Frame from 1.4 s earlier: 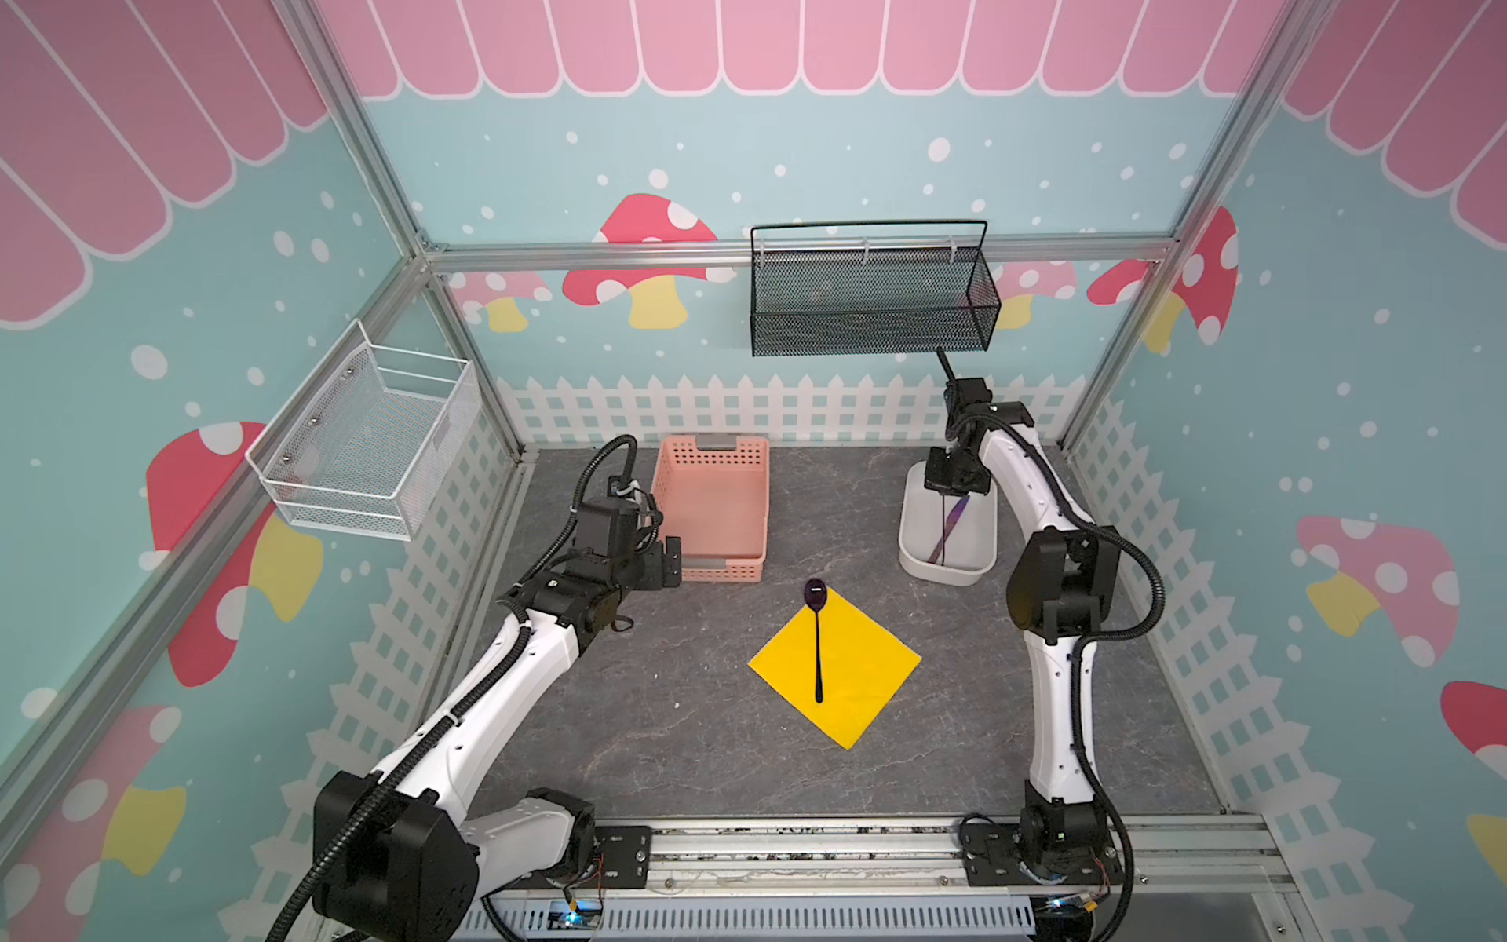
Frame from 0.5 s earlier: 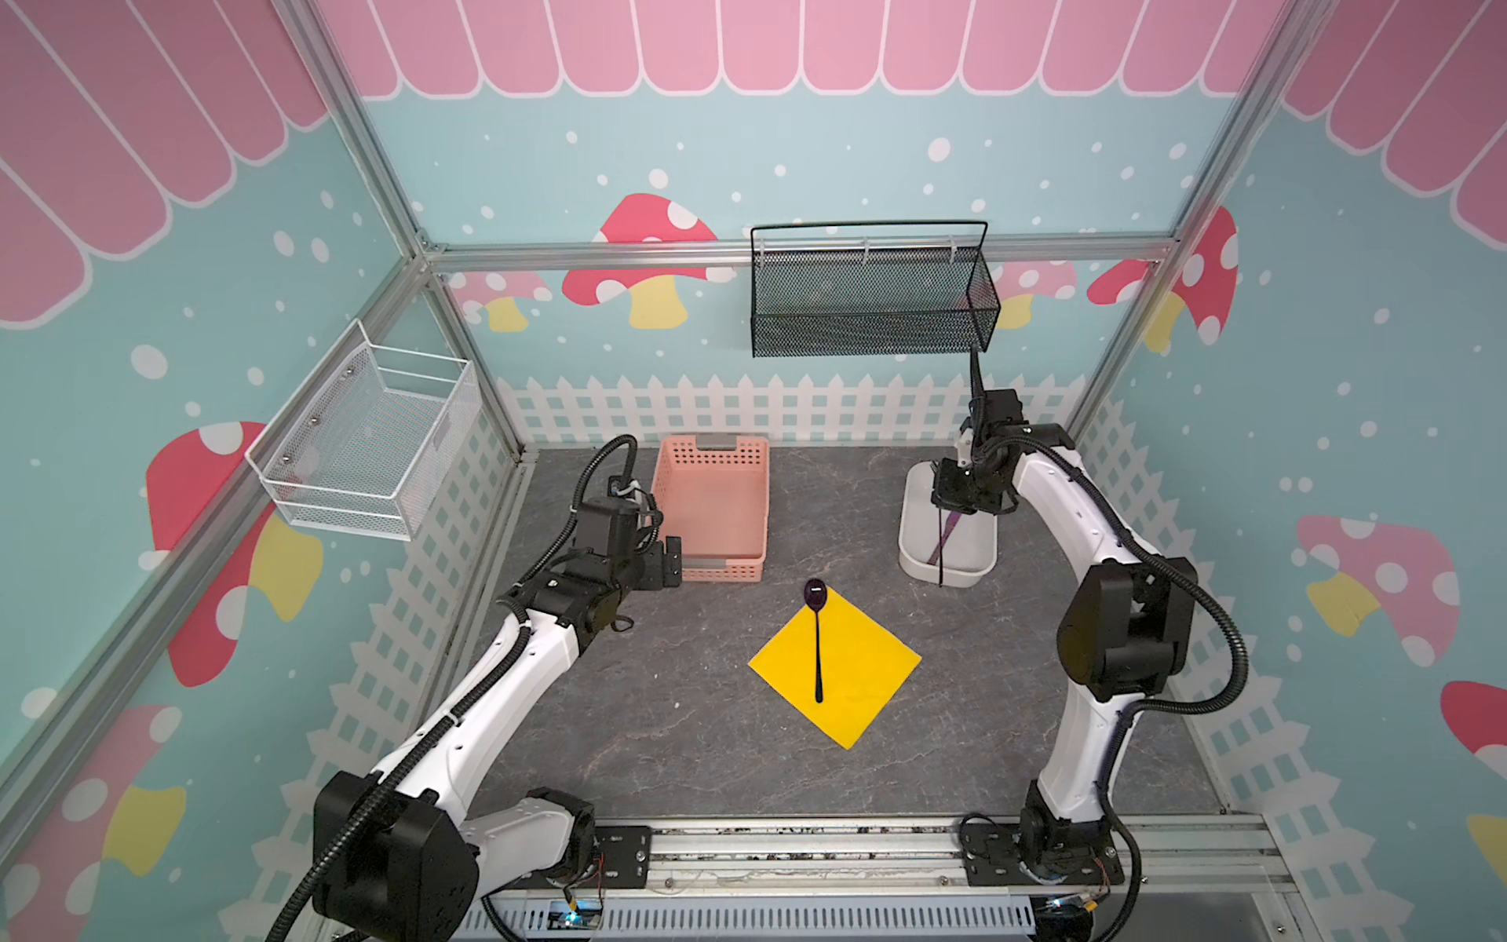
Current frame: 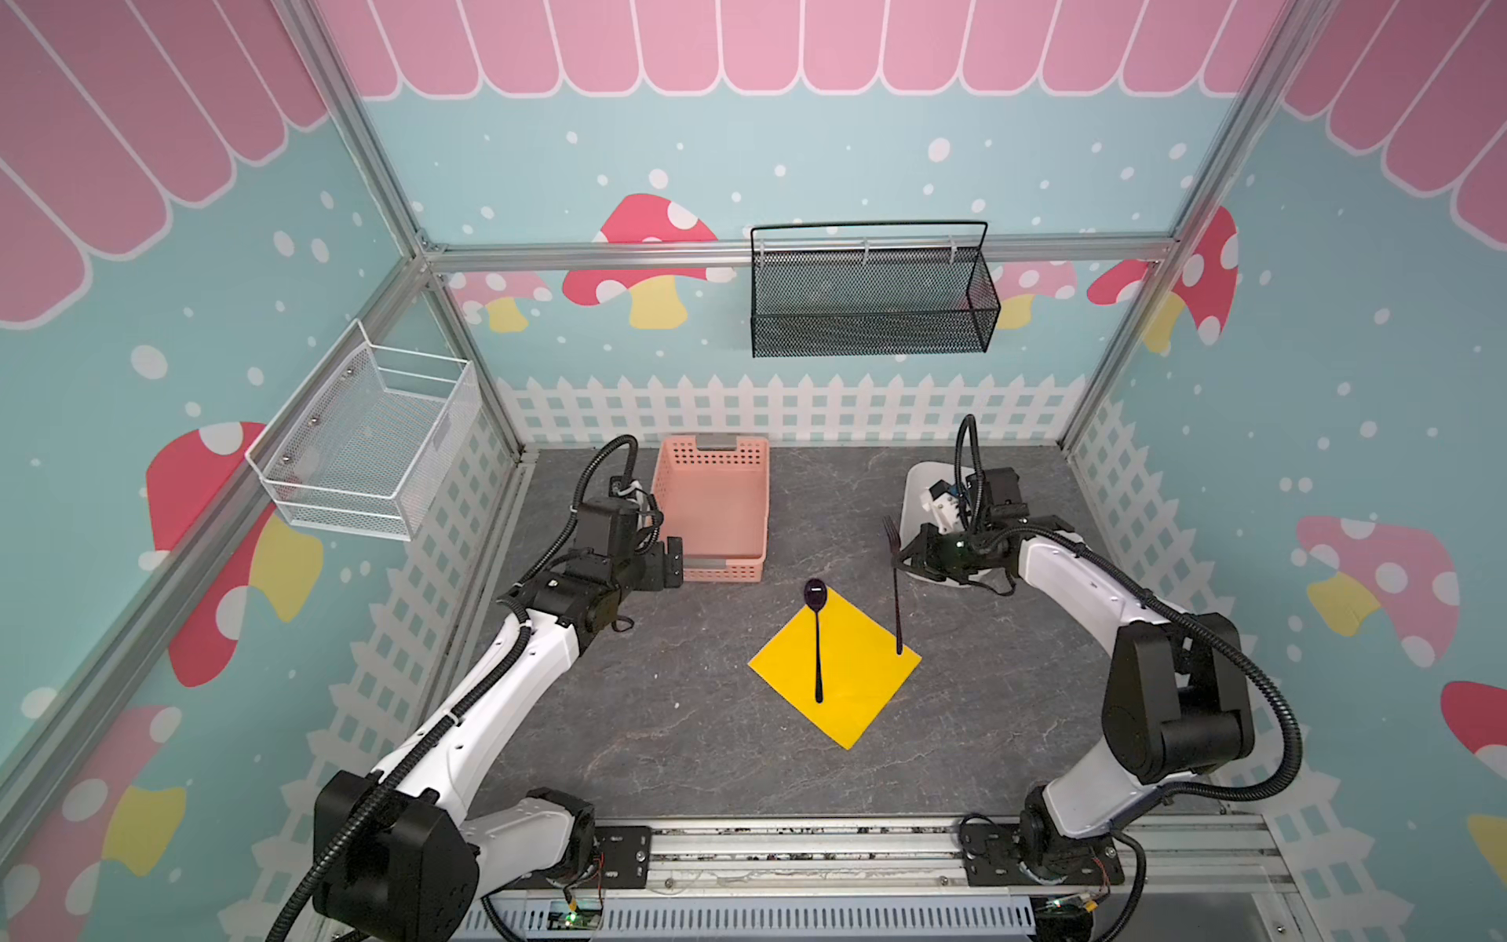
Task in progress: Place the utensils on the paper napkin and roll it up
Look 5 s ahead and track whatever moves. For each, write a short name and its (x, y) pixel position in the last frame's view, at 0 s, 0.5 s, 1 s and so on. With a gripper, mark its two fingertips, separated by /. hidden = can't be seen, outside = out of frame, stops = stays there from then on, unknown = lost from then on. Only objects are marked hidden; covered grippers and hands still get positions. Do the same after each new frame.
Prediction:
dark fork: (895, 584) (871, 610) (848, 635) (835, 644) stops
robot's right gripper: (894, 562)/(894, 562) (850, 605)/(850, 606) (839, 619)/(840, 620) (837, 617)/(837, 618) stops

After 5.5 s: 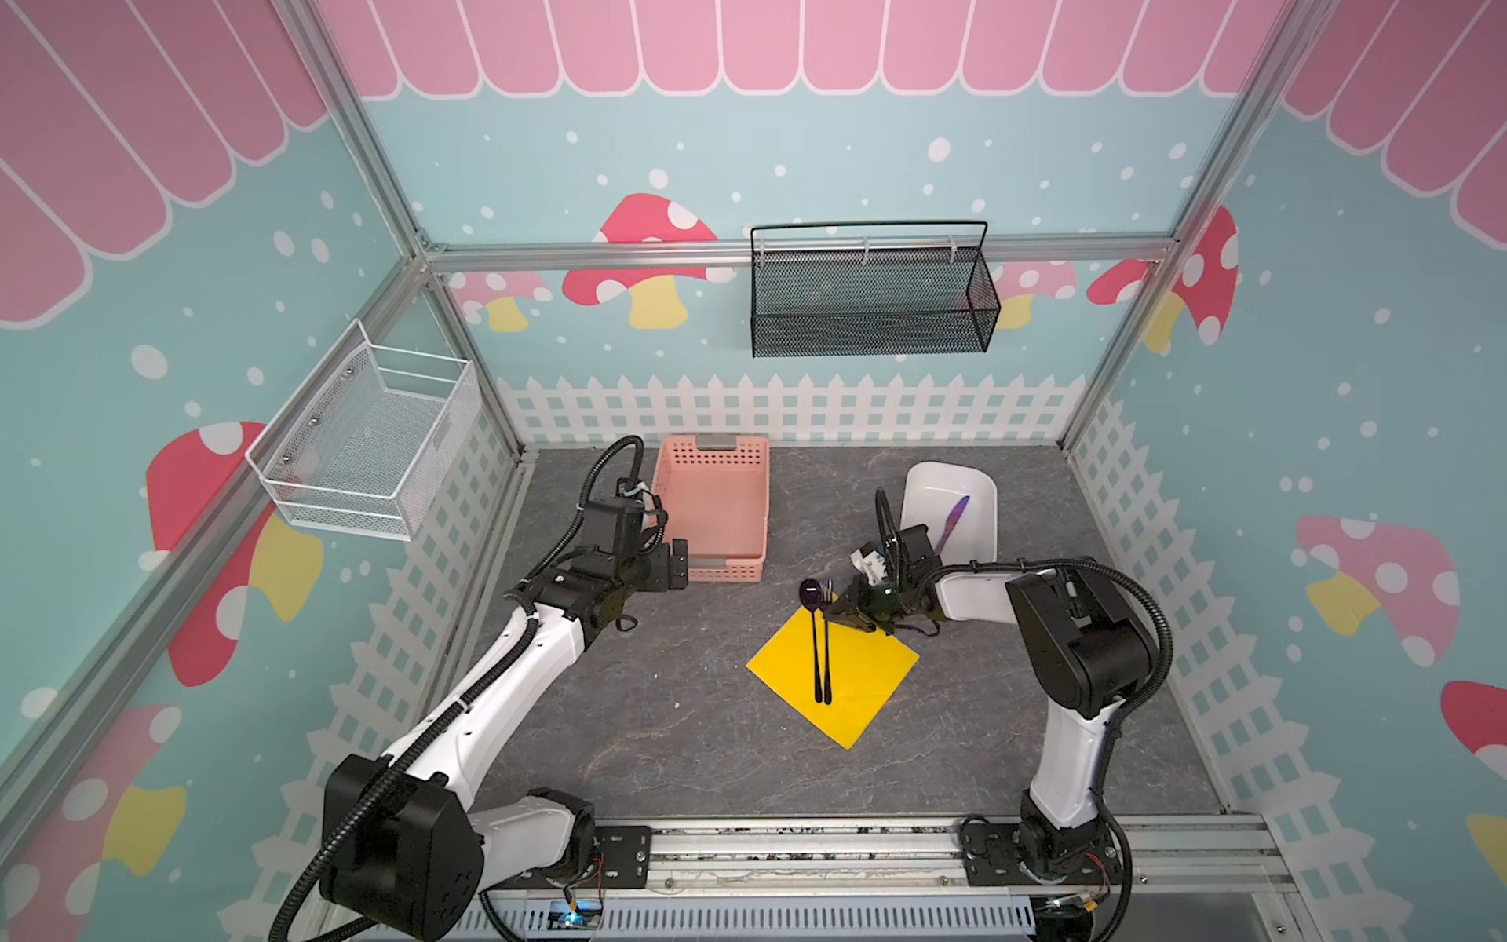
robot's right gripper: (824, 615)/(828, 617) (826, 615)/(828, 617) (820, 604)/(835, 609) (810, 610)/(836, 613) (812, 613)/(834, 615) (816, 614)/(835, 616) (809, 608)/(829, 609) (812, 618)/(833, 618) (813, 618)/(832, 618) (811, 617)/(833, 617) (842, 551)/(863, 553)

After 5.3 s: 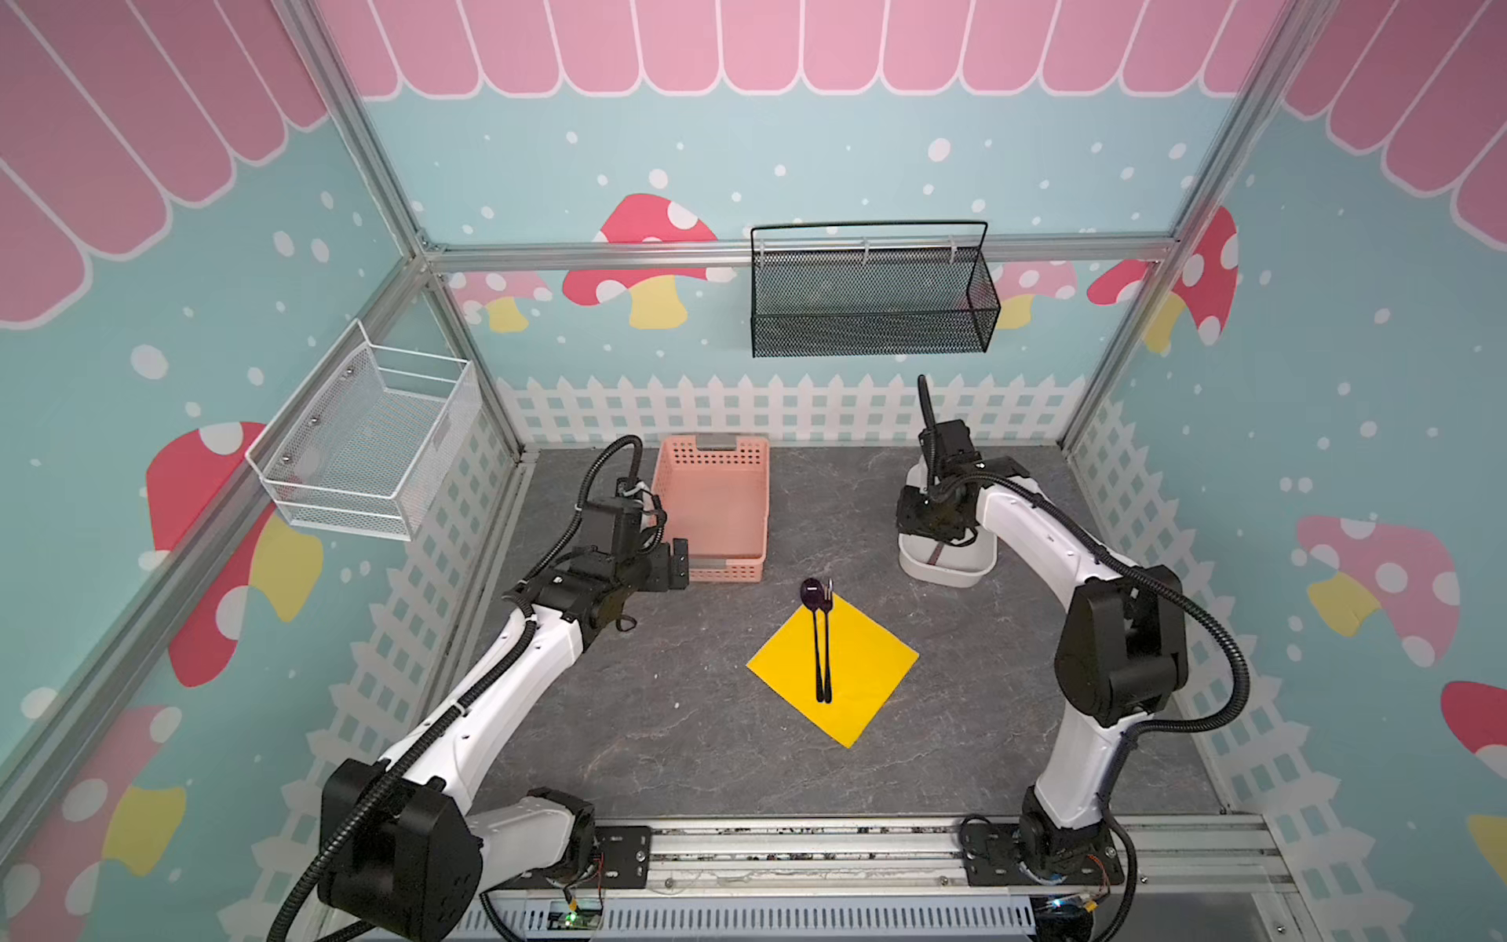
robot's left gripper: (622, 549)/(683, 551) (621, 549)/(682, 551) (624, 552)/(685, 554) (627, 556)/(686, 558) (625, 552)/(686, 554) (678, 519)/(735, 521) (744, 534)/(795, 536) (821, 544)/(857, 540) (888, 561)/(916, 556) (906, 565)/(929, 560) (910, 573)/(925, 569)
robot's right gripper: (898, 523)/(920, 528) (931, 534)/(951, 538) (932, 540)/(951, 545) (933, 540)/(944, 543) (934, 537)/(939, 539) (936, 526)/(939, 527) (942, 521)/(945, 521) (943, 512)/(946, 513) (935, 525)/(938, 526) (925, 529)/(928, 530) (922, 528)/(925, 529)

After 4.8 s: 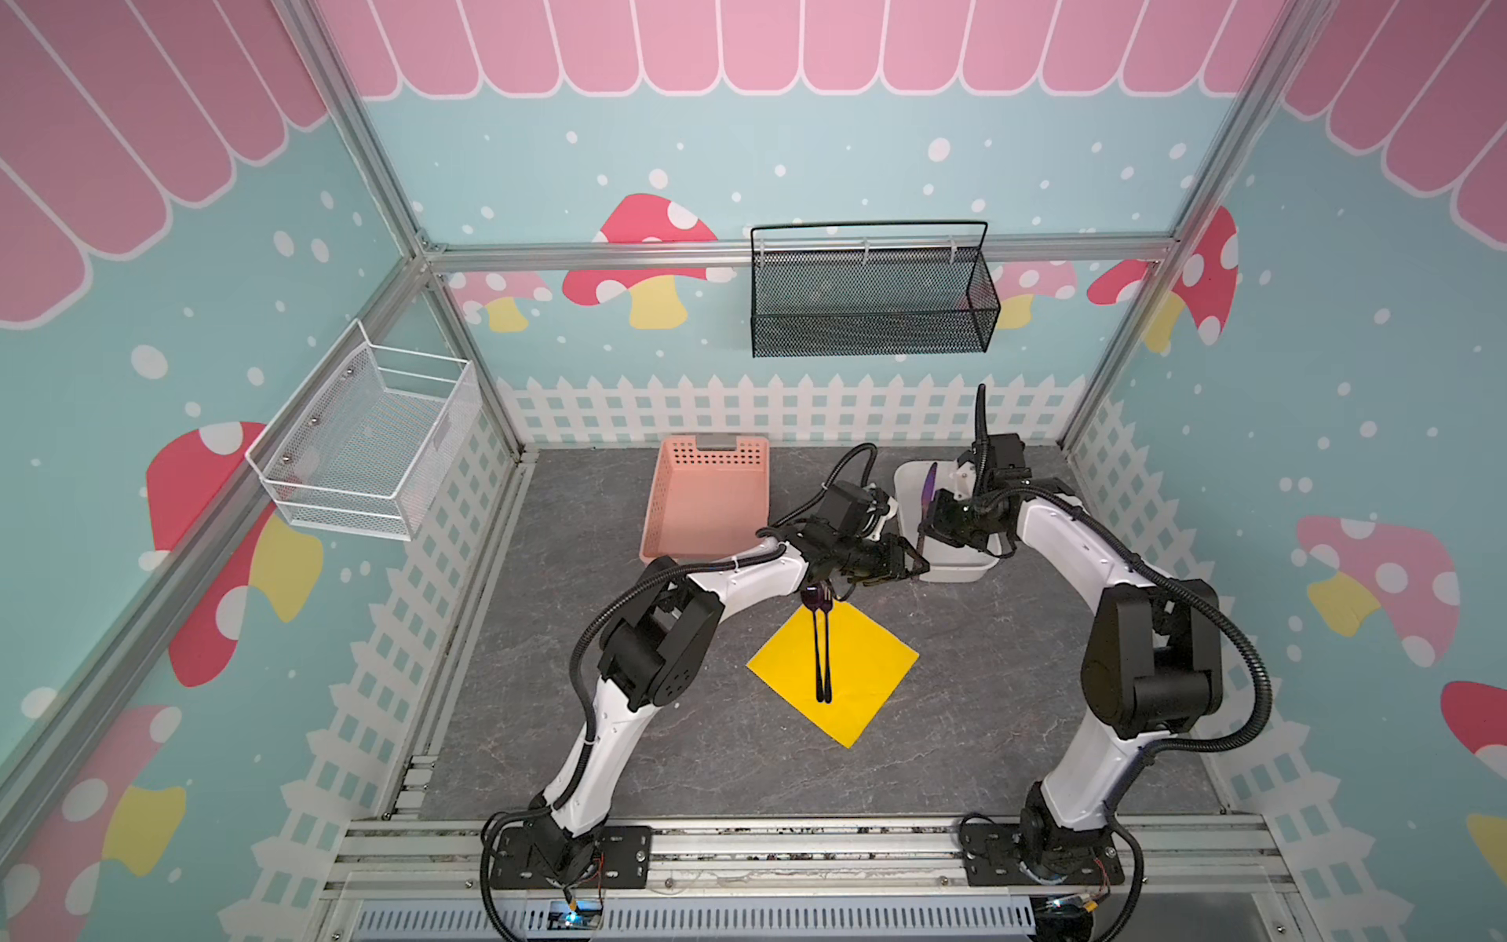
purple knife: (925, 523) (923, 520) (921, 525) (903, 478) (902, 456) (900, 445) (900, 443) (900, 443) (897, 455) (883, 500) (859, 588)
robot's left gripper: (909, 572)/(928, 567) (917, 568)/(926, 566) (916, 571)/(917, 571) (896, 540)/(897, 540) (886, 531)/(888, 532) (883, 524)/(885, 524) (884, 523)/(885, 523) (884, 522)/(885, 523) (873, 521)/(887, 526) (806, 531)/(829, 538) (708, 534)/(731, 539)
robot's right gripper: (923, 528)/(925, 529) (922, 527)/(925, 528) (921, 515)/(930, 519) (938, 484)/(956, 492) (883, 486)/(903, 492) (887, 472)/(900, 477) (883, 474)/(890, 477) (884, 473)/(890, 476) (885, 475)/(889, 477) (871, 510)/(876, 511) (850, 602)/(855, 603)

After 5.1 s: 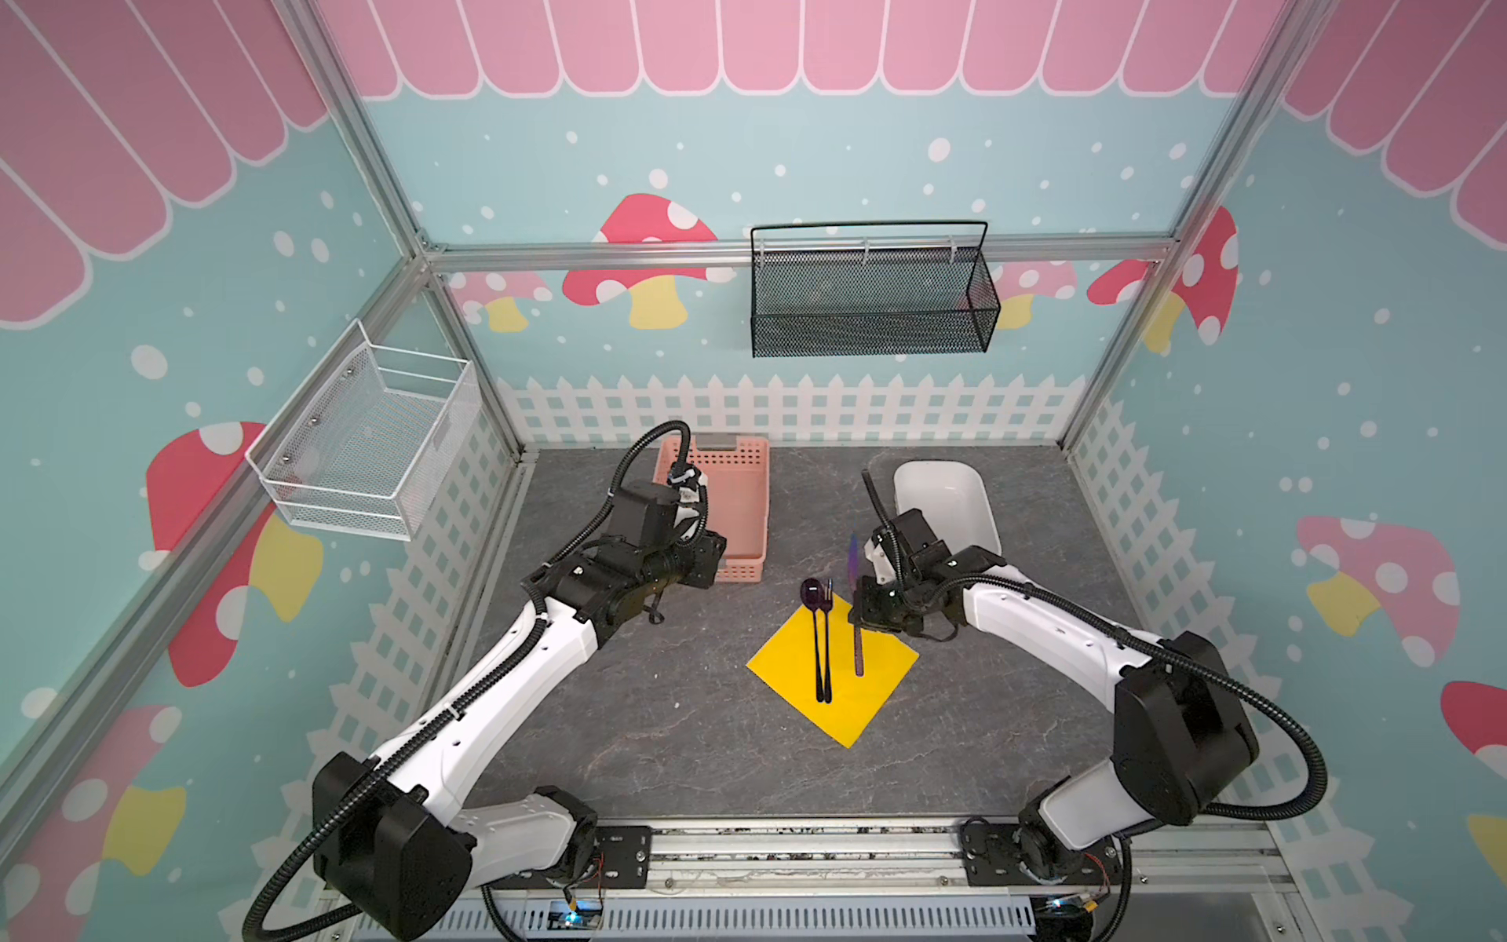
purple knife: (855, 605) (853, 629) (843, 633) stops
robot's left gripper: (701, 538)/(724, 543) (692, 545)/(715, 550) (691, 546)/(714, 551) (689, 547)/(713, 552) (689, 547)/(713, 552) (689, 547)/(713, 552) (689, 546)/(712, 552) (689, 546)/(712, 552) (693, 550)/(716, 556) (748, 593)/(765, 596) (778, 617)/(793, 618)
robot's right gripper: (851, 617)/(857, 618) (848, 642)/(853, 643) (838, 641)/(843, 642) (838, 643)/(843, 644) (837, 644)/(843, 645) (837, 644)/(842, 645) (835, 644)/(844, 645) (836, 642)/(845, 643) (829, 617)/(842, 616) (835, 637)/(851, 623) (831, 721)/(840, 677)

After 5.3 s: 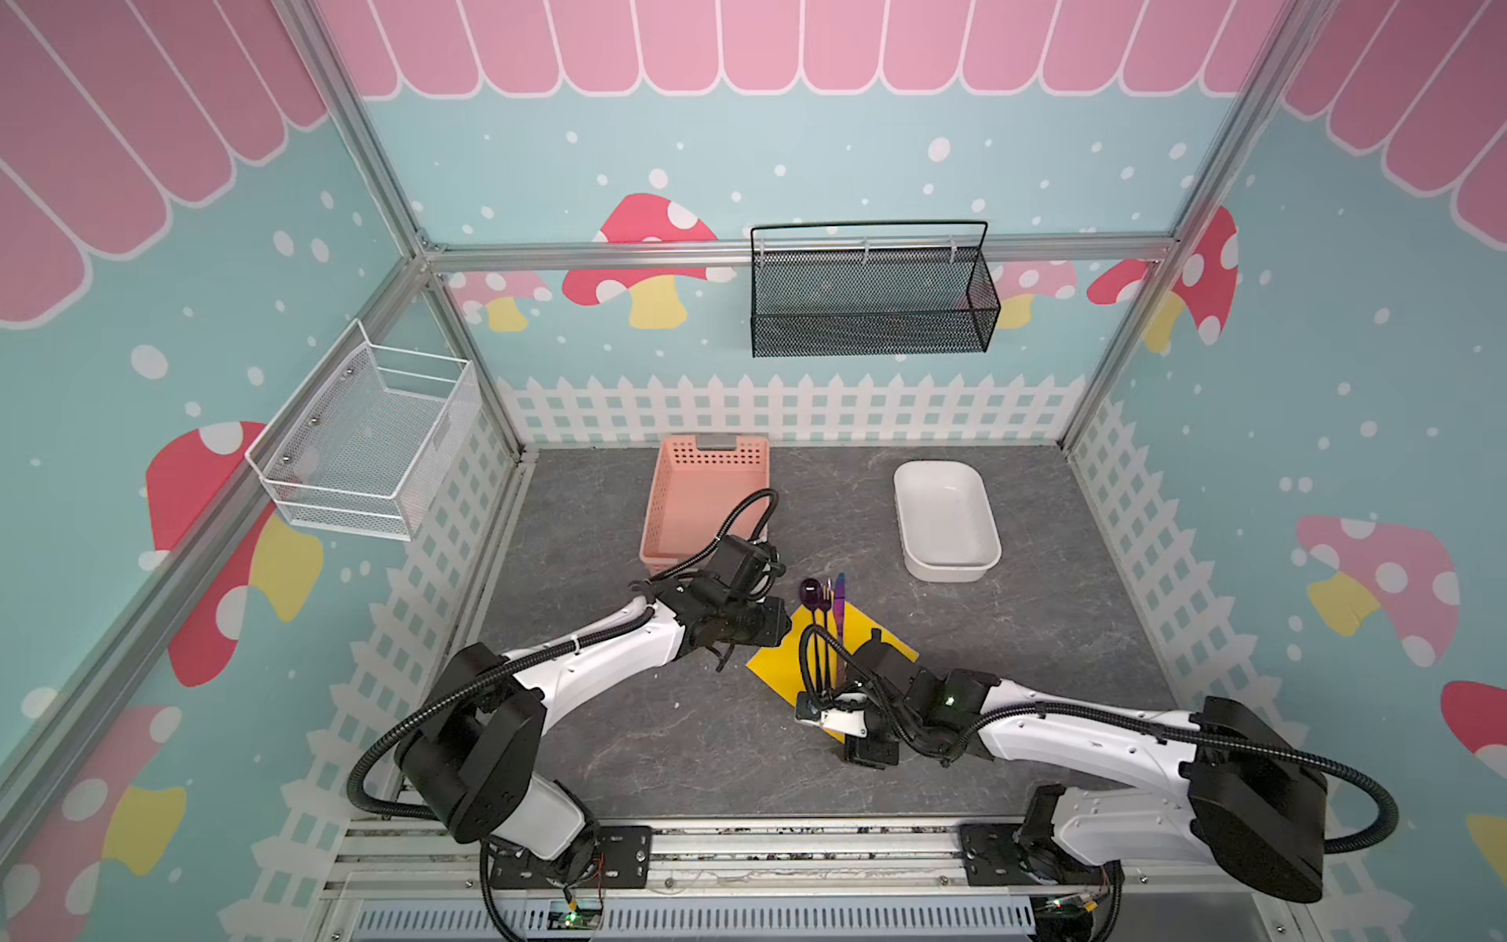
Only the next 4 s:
robot's left gripper: (775, 625)/(790, 626) (771, 629)/(786, 630) (771, 629)/(786, 630) (772, 629)/(786, 630) (777, 642)/(785, 643) (770, 664)/(776, 664) (775, 681)/(781, 680) (789, 684)/(797, 683) (798, 692)/(805, 691)
robot's right gripper: (835, 751)/(838, 705) (842, 746)/(843, 705) (842, 723)/(842, 710) (834, 727)/(834, 726) (832, 713)/(832, 711) (837, 687)/(837, 686) (829, 671)/(829, 670) stops

